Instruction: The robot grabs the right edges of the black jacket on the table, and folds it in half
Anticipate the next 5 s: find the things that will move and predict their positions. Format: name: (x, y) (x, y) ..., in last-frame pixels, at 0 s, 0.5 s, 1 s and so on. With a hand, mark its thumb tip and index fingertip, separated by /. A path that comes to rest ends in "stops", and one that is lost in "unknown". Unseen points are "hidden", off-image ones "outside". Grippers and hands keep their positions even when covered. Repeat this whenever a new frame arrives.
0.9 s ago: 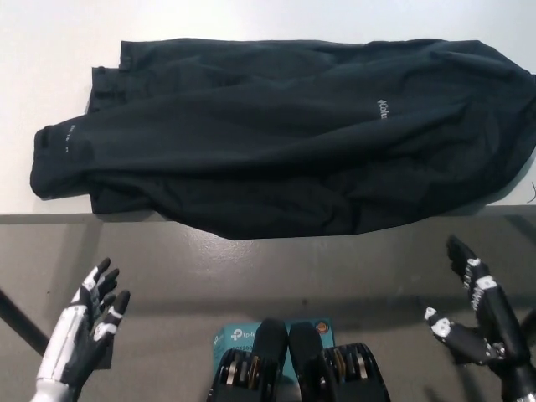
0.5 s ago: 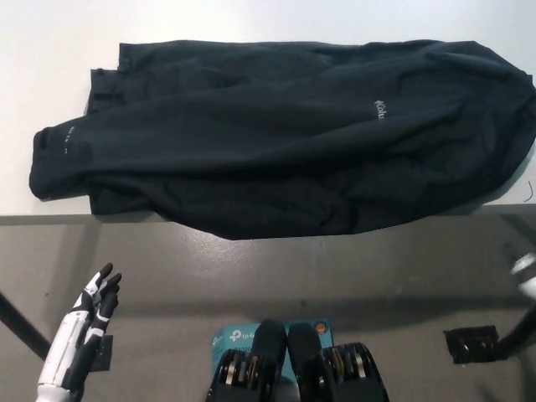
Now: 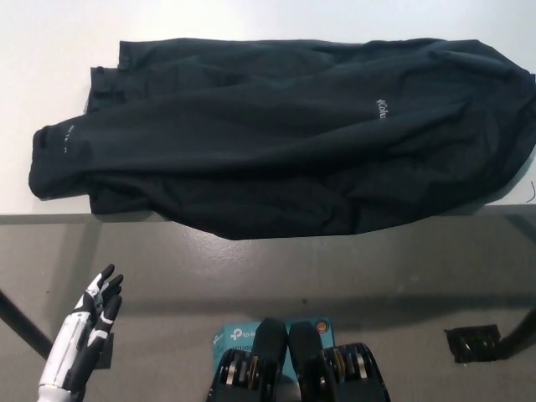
black jacket: (293, 134) (293, 134) (293, 134) (293, 134) (291, 133) (280, 133) (275, 132) (278, 127) (281, 114) (264, 107) (219, 118)
left robot hand: (118, 297)/(112, 265) (114, 293)/(111, 264) (101, 285)/(104, 253) (98, 282)/(102, 250) (99, 281)/(102, 248) (98, 280)/(100, 247) (97, 277)/(98, 243) (98, 271)/(98, 236) (98, 267)/(98, 232) (98, 262)/(97, 229) (99, 255)/(99, 221)
right robot hand: outside outside (515, 113)/(534, 105) (508, 115)/(528, 105) (503, 113)/(520, 103) (474, 110)/(492, 101) (457, 104)/(473, 98) (464, 82)/(475, 83) (486, 32)/(495, 31) outside outside

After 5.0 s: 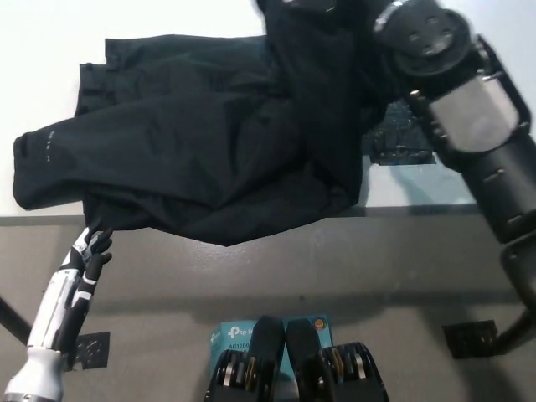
black jacket: (219, 118) (188, 126) (188, 141) (193, 151) stops
left robot hand: (99, 255)/(99, 221) (108, 250)/(101, 216) (112, 240)/(103, 205) (111, 227)/(105, 192) (115, 219)/(111, 182) (132, 219)/(122, 178) (131, 221)/(126, 186) (122, 223)/(126, 192) (113, 230)/(123, 201) (96, 257)/(110, 229) (100, 275)/(112, 245)
right robot hand: outside (126, 21)/(121, 7) (121, 103)/(118, 79) (166, 157)/(167, 124) (164, 173)/(121, 90) (125, 157)/(55, 84) (134, 104)/(61, 25) (307, 53)/(332, 1) (474, 169)/(498, 49) (427, 320)/(471, 225) (424, 340)/(466, 261)

